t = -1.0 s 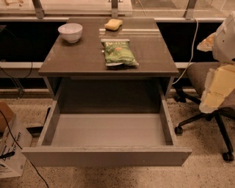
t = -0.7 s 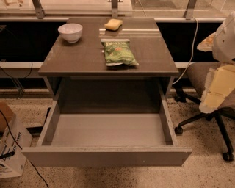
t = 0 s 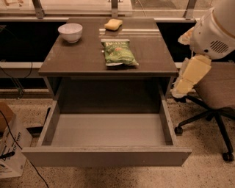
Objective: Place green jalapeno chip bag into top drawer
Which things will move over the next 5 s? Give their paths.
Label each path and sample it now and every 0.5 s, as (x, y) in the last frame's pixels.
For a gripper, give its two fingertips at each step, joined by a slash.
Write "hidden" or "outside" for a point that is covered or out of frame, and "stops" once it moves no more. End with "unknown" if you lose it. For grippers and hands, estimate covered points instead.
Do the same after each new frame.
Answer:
green jalapeno chip bag: (119, 53) (119, 53) (119, 53) (119, 53) (119, 53) (119, 53) (118, 52) (118, 52) (120, 53) (126, 51) (131, 53)
robot gripper with yellow fingers: (177, 95)/(179, 40) (163, 89)/(169, 38) (159, 88)/(168, 38) (147, 81)/(159, 40) (136, 74)/(151, 42) (126, 69)/(142, 44) (122, 67)/(134, 47) (117, 65)/(126, 49) (118, 63)/(123, 53) (126, 59)/(129, 51) (132, 61)/(136, 53)

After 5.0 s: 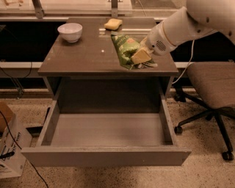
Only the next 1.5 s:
green jalapeno chip bag: (131, 53) (134, 77) (134, 101) (133, 116)
robot gripper with yellow fingers: (132, 61)/(136, 53) (134, 86)/(138, 76) (134, 109)/(137, 99) (133, 123)/(136, 114)

